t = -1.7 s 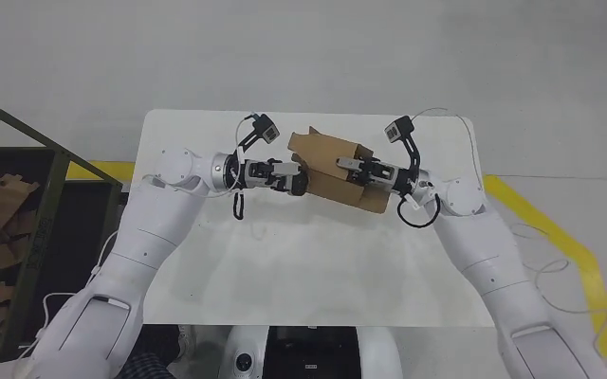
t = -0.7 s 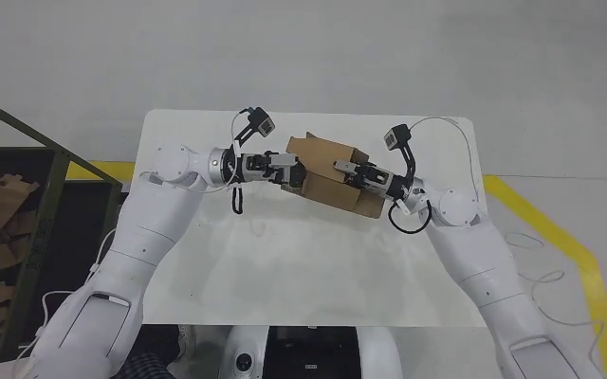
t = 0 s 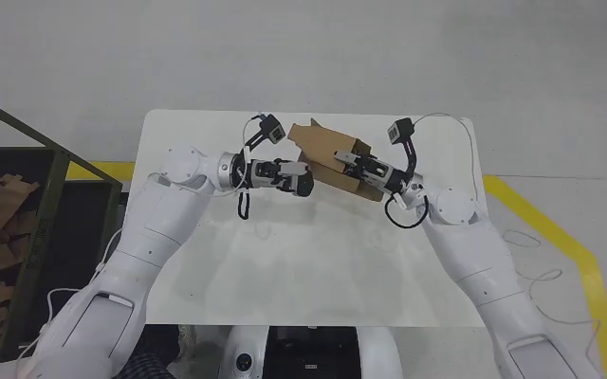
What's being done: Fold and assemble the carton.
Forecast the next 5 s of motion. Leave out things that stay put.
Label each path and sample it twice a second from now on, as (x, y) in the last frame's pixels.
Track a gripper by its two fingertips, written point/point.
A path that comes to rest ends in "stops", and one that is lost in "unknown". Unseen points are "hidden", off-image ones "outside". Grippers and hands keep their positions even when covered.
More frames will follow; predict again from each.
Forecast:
brown cardboard carton: (334, 160) (336, 165) (339, 168) (345, 167) (345, 172) (339, 180) (336, 180) (333, 182) (331, 186) (329, 190) (330, 191)
robot's left gripper: (313, 184)/(306, 168) (311, 178)/(304, 161) (310, 179)/(302, 162) (297, 169)/(281, 152) (281, 166)/(265, 144) (296, 185)/(285, 163) (299, 184)/(283, 159) (304, 185)/(287, 160) (305, 188)/(289, 165) (305, 188)/(288, 167) (306, 192)/(290, 173)
robot's right gripper: (335, 153)/(335, 153) (328, 160)/(328, 161) (332, 158)/(332, 158) (344, 152)/(344, 152) (343, 179)/(343, 179) (341, 180)/(341, 180) (335, 183)/(335, 183) (330, 191)/(330, 191) (330, 193)/(330, 193) (329, 200)/(329, 200) (329, 199)/(328, 199)

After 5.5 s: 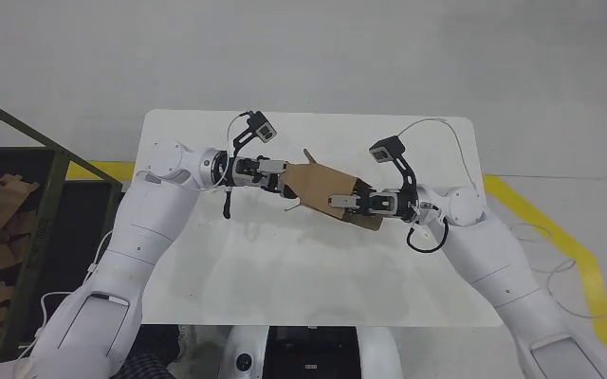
brown cardboard carton: (329, 191) (330, 189) (343, 176) (345, 172) (333, 181) (327, 188) (323, 191) (324, 193) (318, 206) (316, 208) (320, 198)
robot's left gripper: (303, 186)/(284, 166) (304, 189)/(287, 168) (296, 188)/(274, 166) (298, 186)/(276, 166) (300, 180)/(280, 160) (304, 186)/(286, 167) (303, 187)/(285, 167) (299, 183)/(280, 161) (285, 164)/(261, 140) (296, 166)/(272, 143) (299, 178)/(273, 156)
robot's right gripper: (329, 200)/(328, 200) (329, 199)/(329, 199) (346, 177)/(346, 177) (339, 175)/(339, 175) (331, 187)/(331, 187) (324, 196)/(323, 196) (322, 199)/(321, 199) (325, 198)/(325, 198) (317, 214)/(317, 214) (312, 217)/(311, 217) (317, 205)/(317, 205)

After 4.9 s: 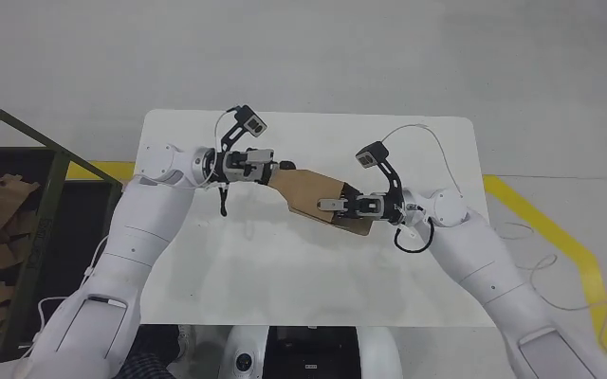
brown cardboard carton: (320, 198) (320, 197) (322, 196) (323, 198) (327, 200) (328, 199) stops
robot's left gripper: (297, 177)/(271, 154) (300, 181)/(276, 159) (297, 178)/(279, 160) (291, 179)/(292, 174) (288, 182)/(293, 177) (286, 184)/(291, 176) (286, 186)/(287, 176) (295, 194)/(298, 183) (287, 187)/(289, 175) (293, 192)/(297, 180) (293, 196)/(299, 189)

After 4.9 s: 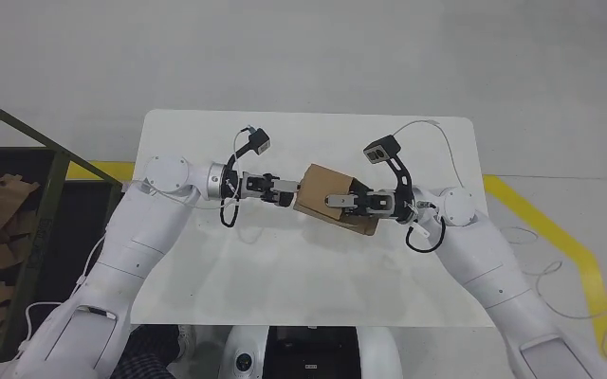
brown cardboard carton: (332, 198) (335, 200) (335, 201) (336, 200) (339, 199) (339, 199) (339, 199) (340, 196) (351, 193) stops
robot's left gripper: (293, 195)/(298, 187) (293, 198)/(300, 191) (295, 197)/(304, 190) (299, 198)/(307, 193) (304, 201)/(312, 197) (306, 201)/(315, 196) (310, 201)/(318, 196) (284, 179)/(290, 169) (276, 167)/(276, 184) (277, 166)/(277, 187) (286, 165)/(286, 205)
robot's right gripper: (326, 200)/(325, 200) (323, 203)/(323, 203) (324, 204)/(323, 204) (325, 201)/(325, 201) (327, 200)/(327, 200) (328, 199)/(328, 199) (328, 199)/(328, 199) (332, 196)/(332, 196) (347, 189)/(347, 189) (348, 186)/(347, 186) (353, 186)/(353, 186)

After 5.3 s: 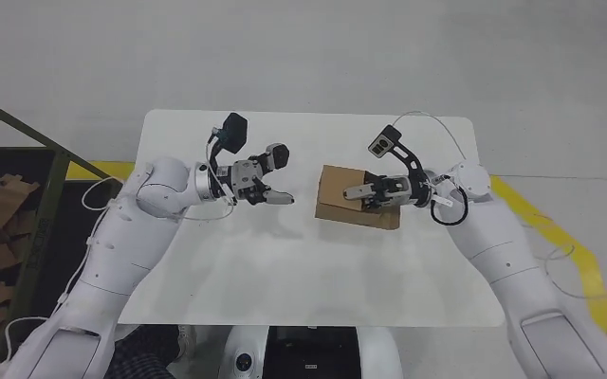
brown cardboard carton: (354, 197) (351, 194) (349, 191) (344, 195) (341, 196) (342, 196) (343, 196) (341, 197) (338, 200) stops
robot's left gripper: (289, 152)/(293, 203) (293, 152)/(302, 212) (299, 159)/(307, 220) (312, 170)/(317, 228) (314, 173)/(319, 230) (316, 181)/(320, 225) (318, 186)/(321, 220) (317, 188)/(320, 221) (320, 192)/(322, 226) stops
robot's right gripper: (344, 195)/(344, 195) (342, 189)/(342, 190) (339, 188)/(339, 188) (334, 191)/(333, 191) (330, 195)/(329, 195) (329, 195)/(329, 195) (336, 188)/(324, 199) (336, 189)/(323, 200) (326, 192)/(315, 203) (336, 186)/(321, 201) (363, 179)/(329, 202)

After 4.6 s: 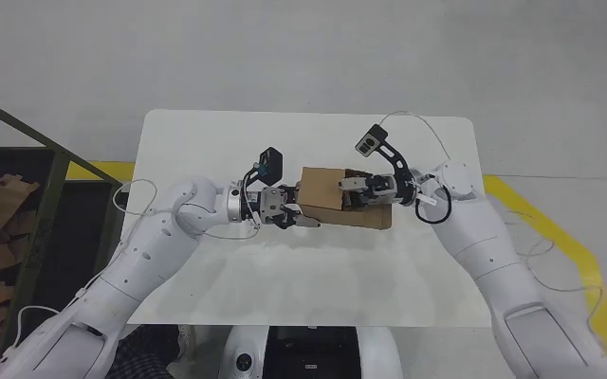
robot's right gripper: (343, 183)/(325, 201) (361, 179)/(327, 203) (344, 186)/(316, 210) (332, 191)/(307, 215) (337, 188)/(312, 211) (347, 191)/(316, 213) (337, 189)/(311, 211) (348, 190)/(319, 212) (325, 202)/(319, 209) (328, 202)/(326, 204) (327, 200)/(327, 200)

